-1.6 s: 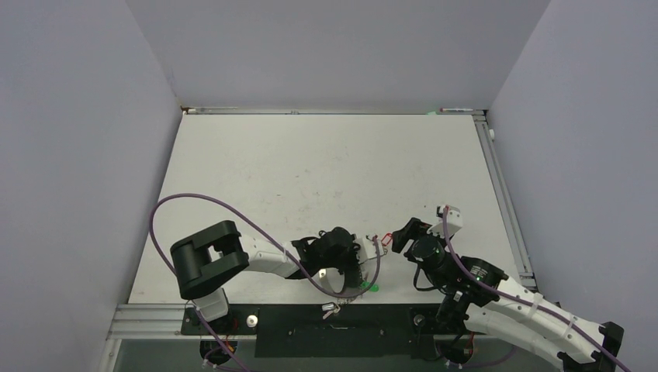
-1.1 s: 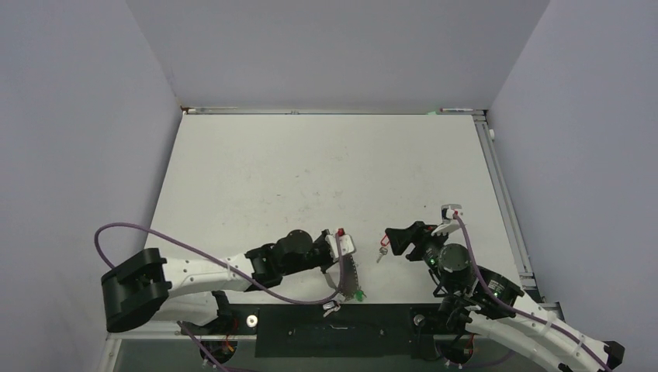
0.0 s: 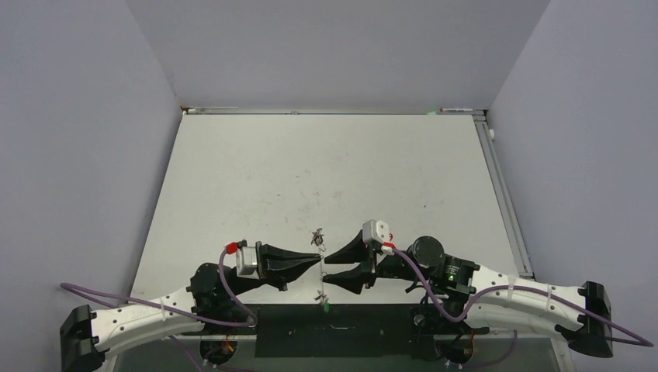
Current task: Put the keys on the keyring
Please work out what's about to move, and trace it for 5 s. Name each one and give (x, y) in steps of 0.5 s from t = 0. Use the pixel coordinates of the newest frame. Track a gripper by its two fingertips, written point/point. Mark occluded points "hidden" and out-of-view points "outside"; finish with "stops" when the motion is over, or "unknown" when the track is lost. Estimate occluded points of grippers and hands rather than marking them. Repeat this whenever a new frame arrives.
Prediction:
large metal keyring with tags: (322, 268) (321, 268) (321, 269) (321, 272) (320, 276) (323, 282) (323, 282) (325, 280) (323, 277) (320, 272) (317, 266)
robot's left gripper: (319, 255)/(320, 257) (319, 257)/(320, 259) (319, 257)/(320, 260) (320, 260)/(320, 262) (319, 262)/(319, 265) (319, 261)/(320, 268) (313, 256)/(314, 270) (322, 259)/(322, 265) (322, 262)/(322, 264) (319, 252)/(320, 254) (314, 247)/(315, 249)
robot's right gripper: (323, 277)/(324, 259) (324, 271)/(325, 258) (323, 271)/(323, 259) (321, 268)/(321, 261) (320, 269)/(320, 265) (324, 271)/(324, 267) (324, 273)/(324, 269) (325, 274)/(325, 270) (326, 273)/(326, 268) (322, 268)/(323, 257) (321, 262)/(323, 250)

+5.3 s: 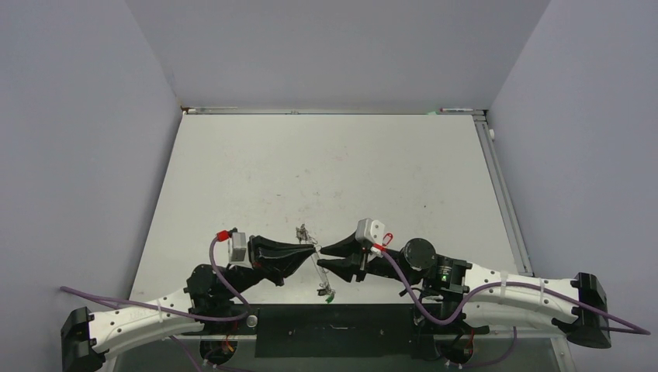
large metal keyring with tags: (317, 261) (318, 264) (319, 268) (314, 266) (314, 269) (314, 269) (313, 268) (313, 272) (320, 266) (325, 267) (344, 229)
robot's left gripper: (313, 245)/(314, 247) (311, 246)/(312, 248) (312, 248)/(312, 250) (312, 249)/(312, 251) (312, 249)/(312, 251) (311, 250)/(312, 252) (310, 249)/(310, 251) (308, 246)/(310, 260) (293, 225)/(302, 259) (285, 219)/(304, 241) (284, 217)/(305, 235)
robot's right gripper: (317, 261)/(320, 250) (318, 259)/(321, 246) (319, 260)/(322, 249) (317, 261)/(318, 253) (313, 263)/(315, 255) (313, 262)/(314, 257) (312, 261)/(313, 257) (312, 263)/(312, 259) (320, 255)/(321, 252) (324, 256)/(325, 253) (343, 221)/(345, 218)

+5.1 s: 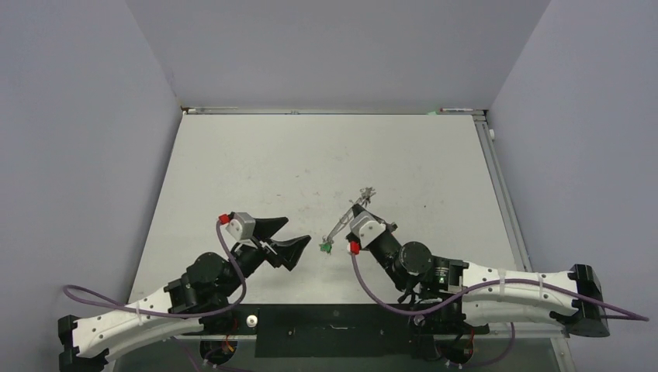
large metal keyring with tags: (349, 218) (404, 189) (437, 180) (448, 183) (448, 186) (448, 185) (446, 186) (434, 190) (415, 196) (390, 207) (363, 226)
key with red tag: hidden (385, 246) (385, 246) hidden hidden hidden hidden hidden (350, 259) (323, 253) (308, 253)
robot's left gripper: (287, 218)/(309, 235) (325, 226)/(347, 240) (365, 229)/(381, 236) (380, 238)/(390, 242) (381, 243)/(389, 247) (384, 243)/(386, 244) (377, 249)/(379, 250) (365, 259)/(366, 260) (345, 251)/(347, 253) (319, 246)/(321, 248) (301, 244)/(302, 246)
robot's right gripper: (353, 206)/(355, 204) (408, 175)/(412, 174) (442, 170)/(446, 170) (459, 170)/(464, 170) (460, 172)/(464, 172) (459, 173)/(464, 173) (455, 173)/(459, 173) (443, 176)/(447, 175) (419, 184)/(423, 183) (396, 192)/(399, 190) (368, 210)/(371, 208)

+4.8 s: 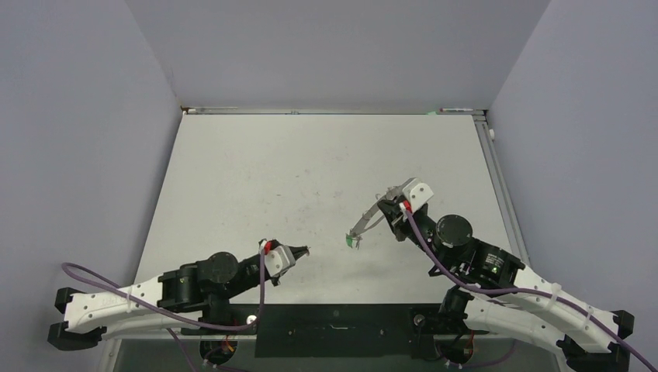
large metal keyring with tags: (373, 215) (352, 238) (328, 267) (323, 278) stops
key with red tag: (307, 252) (310, 253) (311, 257) (311, 258) (310, 259) (310, 261) (311, 265) (312, 268) (313, 269) stops
robot's left gripper: (306, 247)/(307, 249) (301, 239)/(302, 241) (309, 249)/(309, 252) (309, 252)/(309, 255) (307, 256)/(307, 258) (308, 259)/(308, 261) (310, 263)/(309, 266) (310, 266)/(310, 268) (311, 267)/(310, 270) stops
robot's right gripper: (378, 203)/(381, 201) (358, 215)/(361, 212) (333, 256)/(334, 252) (329, 273)/(330, 269) (324, 273)/(324, 269) stops

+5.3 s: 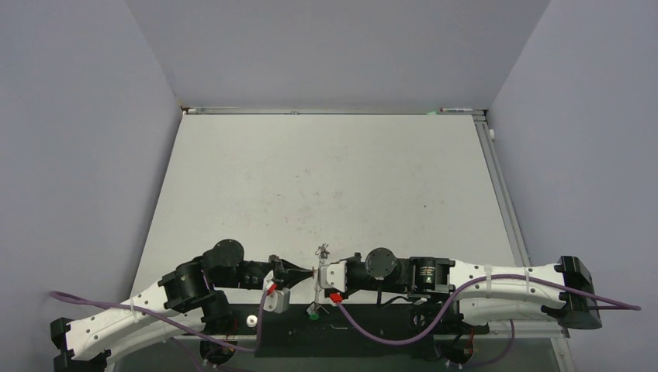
key with red tag: (314, 273) (314, 273) (315, 273) (316, 272) (318, 271) (319, 264) (319, 260) (315, 261) stops
robot's left gripper: (312, 273)/(312, 275) (312, 274)/(312, 276) (312, 274)/(312, 276) (312, 274)/(311, 276) (311, 273)/(310, 278) (306, 247)/(308, 261) (307, 249)/(307, 263) (310, 252)/(309, 264) (312, 254)/(312, 262) stops

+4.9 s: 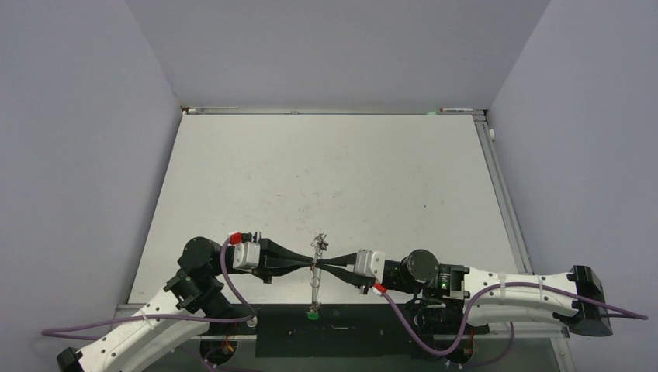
key with red tag: (313, 265) (312, 262) (311, 260) (312, 258) (313, 260) hidden hidden hidden hidden hidden (318, 252)
robot's left gripper: (313, 259)/(313, 262) (313, 255)/(313, 257) (312, 252)/(312, 255) (312, 252)/(313, 254) (313, 255)/(313, 257) (313, 255)/(313, 257) (313, 254)/(313, 257) (313, 254)/(314, 256) (313, 256)/(314, 258) (311, 247)/(314, 264) (307, 244)/(309, 257)
robot's right gripper: (315, 264)/(316, 260) (315, 266)/(318, 250) (312, 263)/(315, 245) (312, 264)/(315, 242) (312, 261)/(314, 247) (312, 259)/(313, 248) (312, 259)/(313, 252) (313, 258)/(313, 254) (313, 258)/(313, 254) (313, 256)/(313, 252) (318, 249)/(319, 244)

